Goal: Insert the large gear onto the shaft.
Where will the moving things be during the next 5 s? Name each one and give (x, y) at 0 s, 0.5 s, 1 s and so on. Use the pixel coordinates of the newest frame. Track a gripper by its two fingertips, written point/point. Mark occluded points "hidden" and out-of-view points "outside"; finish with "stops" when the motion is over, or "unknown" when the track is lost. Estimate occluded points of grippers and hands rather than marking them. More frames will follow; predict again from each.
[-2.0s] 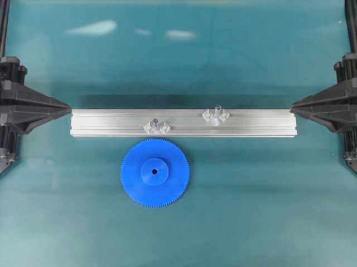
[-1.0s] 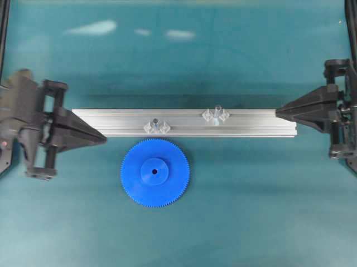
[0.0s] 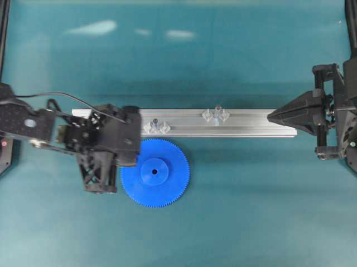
robot's left gripper: (130, 158)/(130, 160) (141, 163)/(141, 165) (154, 169)/(154, 171) (154, 170)/(154, 172) (154, 168)/(154, 173) (157, 153)/(154, 190) (155, 154)/(153, 190) (156, 156)/(153, 192) (155, 156)/(153, 192) (155, 156)/(153, 192) (155, 160)/(153, 189)
robot's right gripper: (274, 121)/(274, 119) (274, 121)/(274, 119) (277, 121)/(277, 119) (285, 121)/(285, 119) (286, 121)/(286, 119) (286, 121)/(286, 120) (288, 122)/(288, 120) stops

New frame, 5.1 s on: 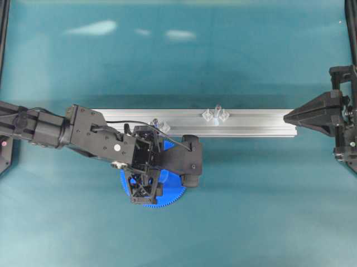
large blue gear: (155, 172) (153, 172) (156, 172) (166, 155) (175, 135) (192, 115) (206, 107) (215, 101) (222, 100) (222, 102) (223, 104)
robot's left gripper: (155, 160)/(153, 189) (154, 159)/(153, 189) (157, 154)/(154, 185) (169, 136)/(165, 169) (176, 115)/(171, 148) (196, 93)/(189, 126) (213, 85)/(205, 117) (220, 83)/(212, 114) (227, 82)/(219, 113) (227, 86)/(220, 116) (228, 89)/(222, 119)

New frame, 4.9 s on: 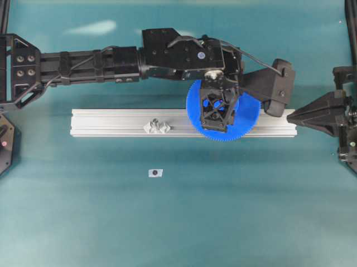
large blue gear: (223, 103) (220, 105) (218, 98) (218, 100) (221, 113) (218, 105) stops
robot's left gripper: (229, 88)/(223, 118) (221, 88)/(215, 117) (220, 81)/(216, 111) (220, 85)/(216, 115) (223, 101)/(220, 131) (214, 90)/(211, 120) (215, 86)/(212, 116) (221, 86)/(217, 116) (221, 87)/(218, 116) (221, 86)/(218, 116) (222, 85)/(219, 120)

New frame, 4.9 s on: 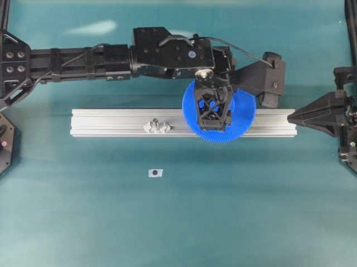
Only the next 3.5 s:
robot's left gripper: (222, 84)/(218, 119) (223, 85)/(219, 121) (225, 79)/(222, 115) (226, 79)/(223, 115) (226, 81)/(224, 118) (219, 78)/(217, 116) stops

